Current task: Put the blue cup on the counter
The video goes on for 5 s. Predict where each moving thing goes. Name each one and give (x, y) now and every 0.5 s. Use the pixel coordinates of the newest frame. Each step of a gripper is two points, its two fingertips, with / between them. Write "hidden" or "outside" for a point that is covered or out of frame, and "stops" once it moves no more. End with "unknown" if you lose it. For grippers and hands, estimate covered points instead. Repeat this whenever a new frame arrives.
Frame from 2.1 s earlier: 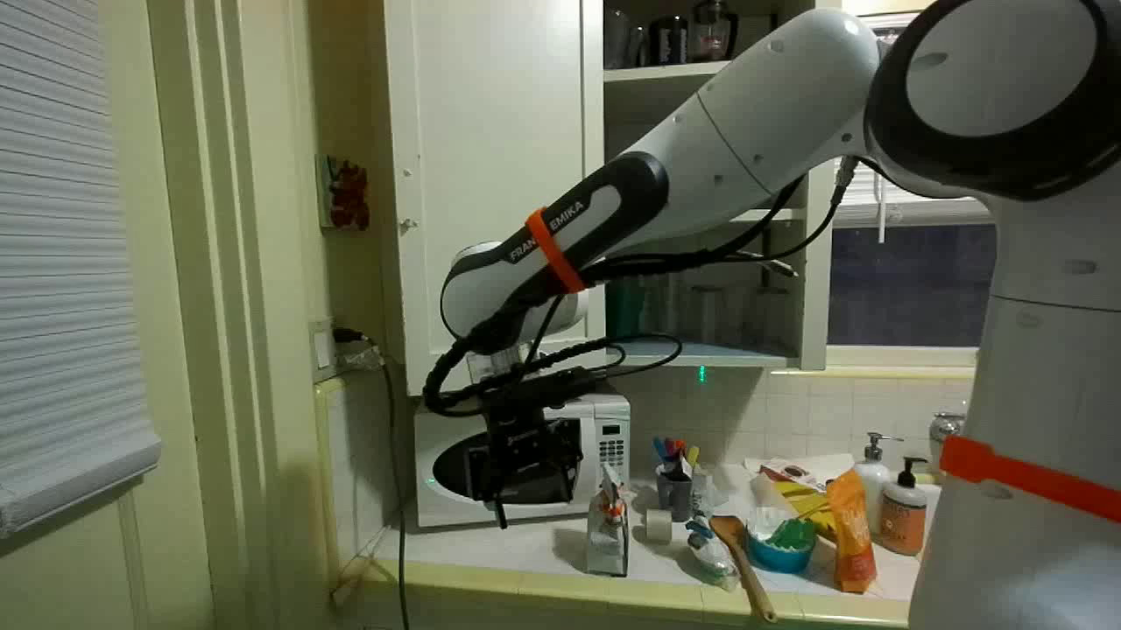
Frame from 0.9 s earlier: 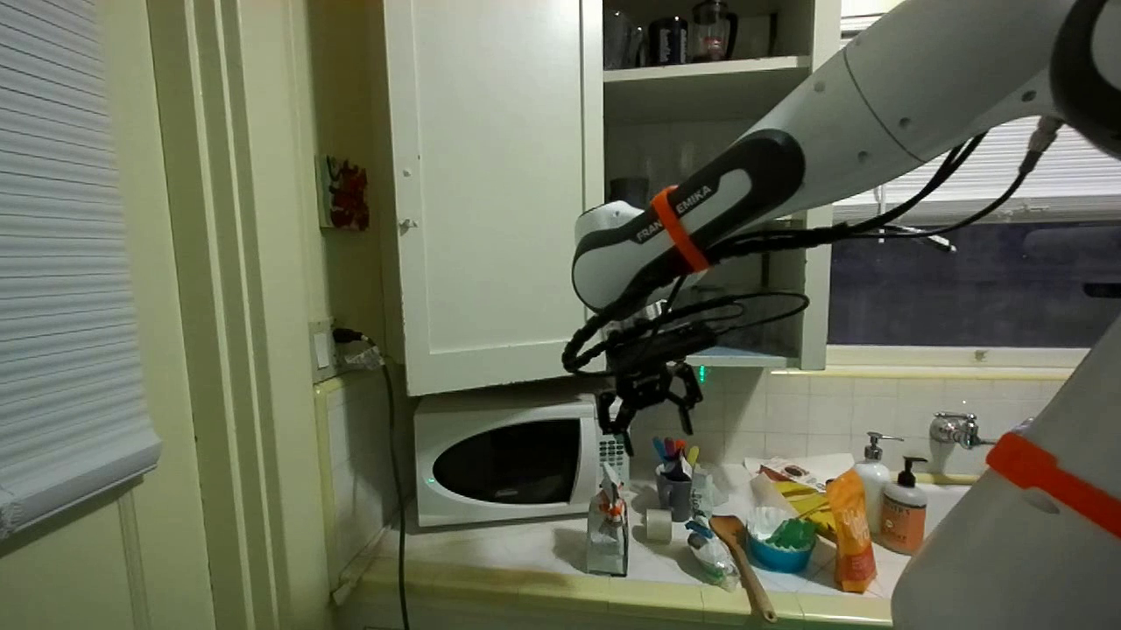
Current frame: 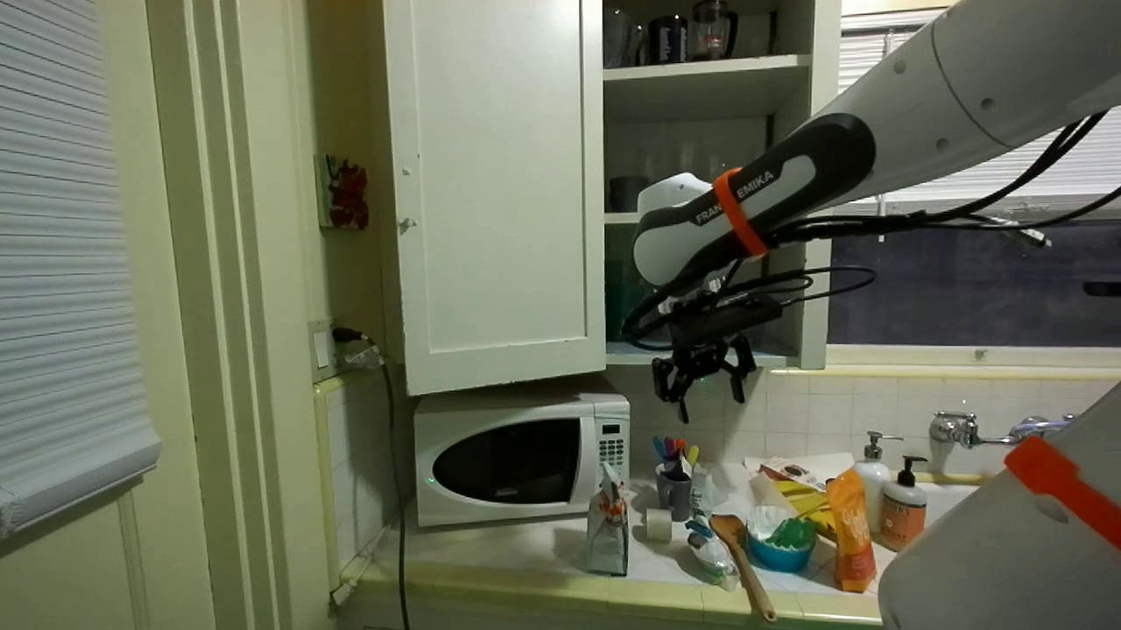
gripper: (739, 402)/(689, 421) (759, 370)/(716, 382) (751, 342)/(707, 346) (741, 323)/(700, 327) (739, 316)/(698, 319) (707, 317)/(667, 315) (690, 321)/(652, 320) (706, 318)/(669, 323) (699, 318)/(663, 324) (694, 320)/(658, 326) (682, 306)/(646, 311)

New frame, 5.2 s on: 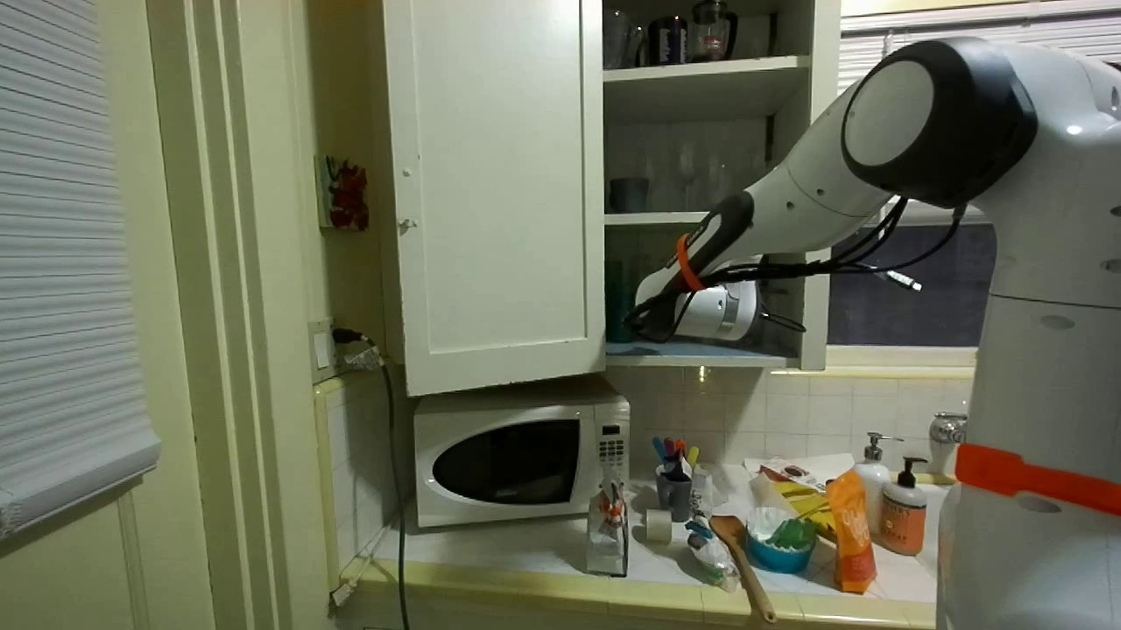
gripper: (672, 301)/(636, 307) (679, 308)/(643, 314) (680, 313)/(645, 319) (699, 330)/(666, 340) (693, 323)/(661, 335) (690, 323)/(658, 334) (683, 327)/(652, 337) (685, 328)/(655, 339) (673, 333)/(641, 339) stops

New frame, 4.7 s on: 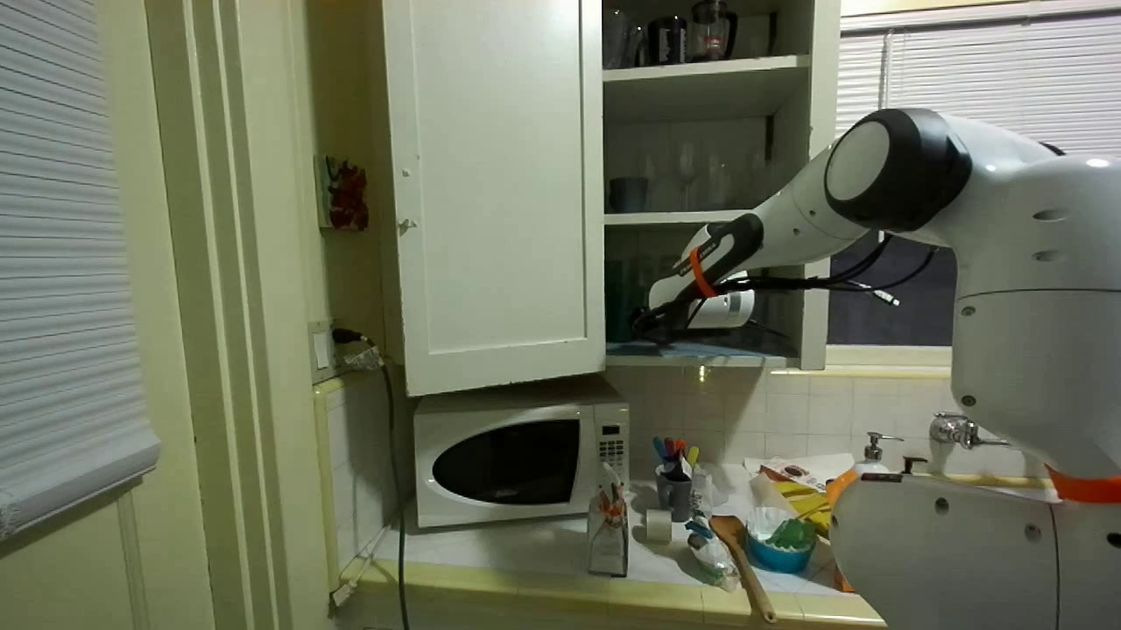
translucent blue-green cup: (624, 311) (624, 311) (624, 311) (624, 311) (624, 311) (624, 311) (627, 310) (646, 312) (667, 317) (674, 316) (680, 315)
gripper: (669, 337)/(636, 339) (673, 331)/(641, 335) (656, 331)/(624, 336) (651, 334)/(620, 339) (644, 337)/(618, 341) (640, 337)/(618, 342) (639, 338)/(618, 344) (654, 342)/(631, 348) (688, 346)/(663, 351) (702, 349)/(675, 354) (705, 341)/(677, 346)

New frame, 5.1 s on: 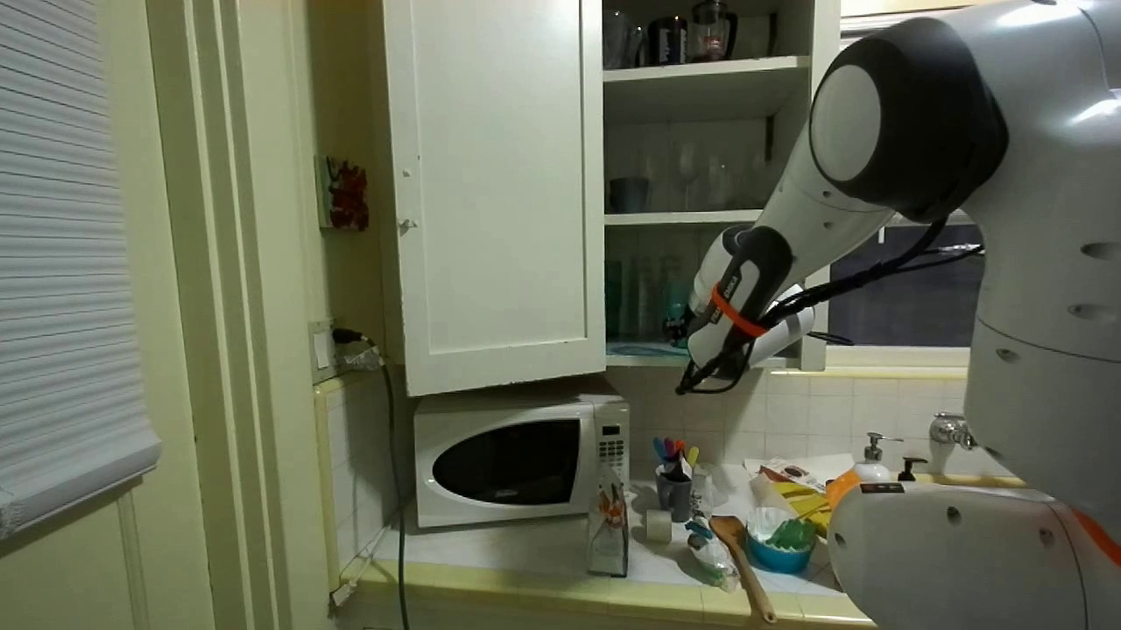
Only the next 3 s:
translucent blue-green cup: (681, 315) (679, 320) (674, 327) (662, 358) (651, 393) (658, 519) (662, 538)
gripper: (703, 342)/(675, 347) (693, 350)/(664, 355) (691, 359)/(662, 364) (679, 387)/(649, 392) (671, 423)/(642, 430) (698, 470)/(669, 478) (695, 467)/(665, 476)

